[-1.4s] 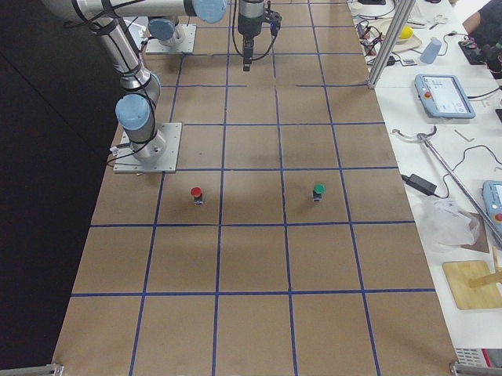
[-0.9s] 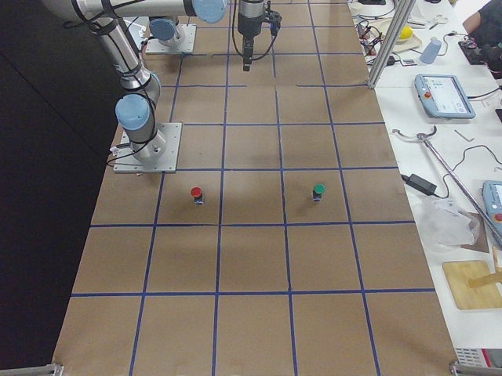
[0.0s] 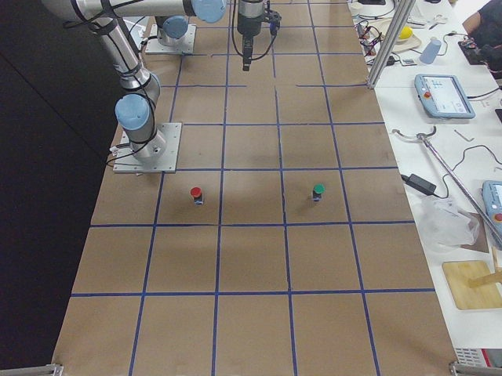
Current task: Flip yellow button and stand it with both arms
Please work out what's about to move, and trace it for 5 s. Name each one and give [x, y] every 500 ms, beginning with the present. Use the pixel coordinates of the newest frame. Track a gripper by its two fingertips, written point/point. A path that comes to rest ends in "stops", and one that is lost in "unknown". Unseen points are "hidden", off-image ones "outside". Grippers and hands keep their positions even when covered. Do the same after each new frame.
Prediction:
robot's left gripper: outside outside/[262, 4] [268, 4]/[260, 10] [267, 9]/[259, 15] [267, 12]/[262, 15] [269, 11]/[265, 13] [271, 16]/[268, 17] [269, 17]/[268, 15] [266, 8]/[266, 1] outside outside
robot's right gripper: [247, 56]/[246, 71] [247, 56]/[246, 71] [247, 56]/[246, 71] [247, 56]/[246, 71] [247, 56]/[246, 71] [247, 56]/[245, 71] [243, 50]/[241, 66] [249, 42]/[242, 60] [261, 31]/[248, 51] [271, 14]/[253, 33] outside/[251, 12]

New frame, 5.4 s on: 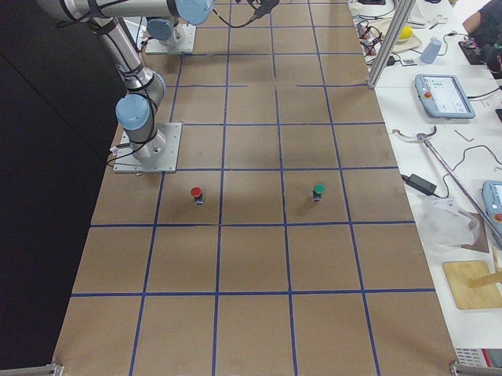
yellow push button: hidden hidden hidden hidden hidden hidden [254, 41] [252, 65] [249, 99] [246, 124] [244, 144]
robot's left gripper: outside outside outside outside outside [258, 0]/outside [269, 1]/outside [277, 11]/[281, 5] [279, 1]/[281, 7] outside outside
robot's right gripper: outside outside outside outside outside outside/[253, 2] [265, 22]/[256, 30] [255, 54]/[251, 63] [252, 89]/[253, 98] [248, 117]/[253, 125] [246, 140]/[254, 146]

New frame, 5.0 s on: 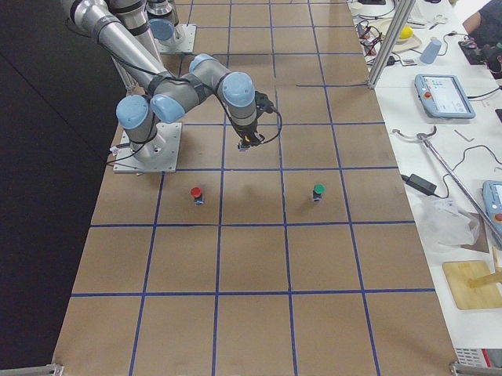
yellow push button: [244, 144] [252, 165] [257, 181] [257, 185] [256, 189] stops
robot's right gripper: [246, 140]/[254, 146] [255, 162]/[264, 166] [256, 180]/[266, 183] [252, 188]/[262, 190] [255, 187]/[265, 188] [254, 187]/[266, 188] [248, 184]/[271, 188] [247, 169]/[268, 179] [243, 137]/[258, 153] [246, 99]/[250, 119] [251, 63]/[248, 80]

